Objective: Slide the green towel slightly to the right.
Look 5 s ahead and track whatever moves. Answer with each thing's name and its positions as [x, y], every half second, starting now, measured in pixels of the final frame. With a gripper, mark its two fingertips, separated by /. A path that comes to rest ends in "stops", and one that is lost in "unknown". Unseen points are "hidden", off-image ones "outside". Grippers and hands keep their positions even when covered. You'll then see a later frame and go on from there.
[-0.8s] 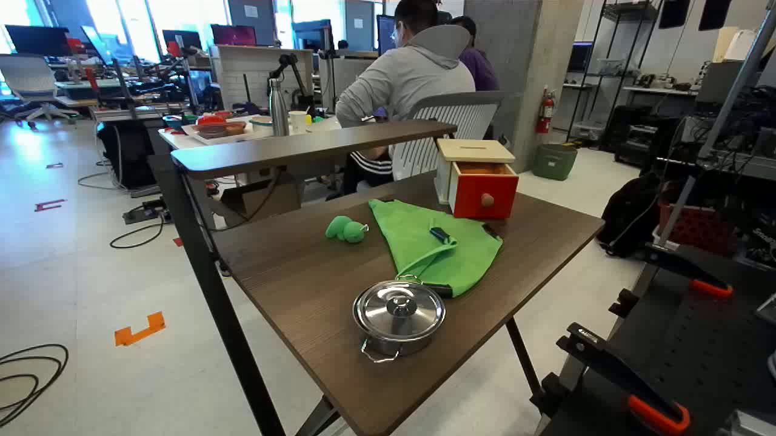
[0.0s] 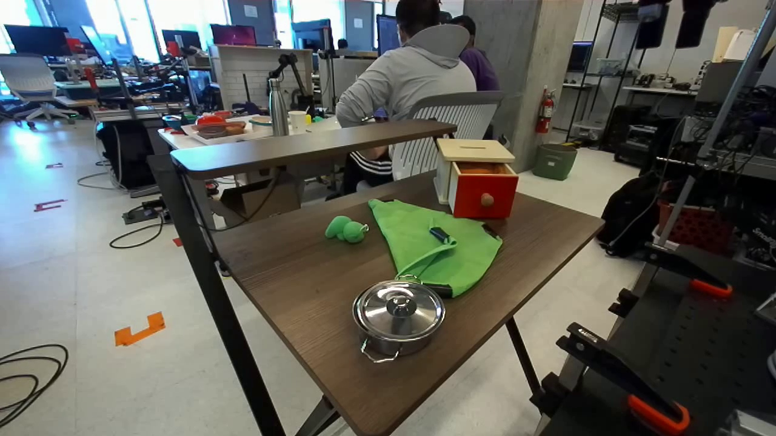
green towel: [436, 246] [436, 246] [436, 246] [436, 246] [436, 246] [436, 246] [435, 247] [434, 249] [440, 254] [448, 258] [469, 257]
robot gripper: [645, 48]/[685, 48] [549, 98]/[597, 96] [462, 147]/[516, 143] [433, 187]/[483, 180] [421, 212]/[470, 204] [409, 237]/[457, 227] [404, 243]/[451, 235] [402, 250]/[449, 241] [415, 264]/[465, 253] [444, 271]/[496, 263] [468, 269]/[516, 259]

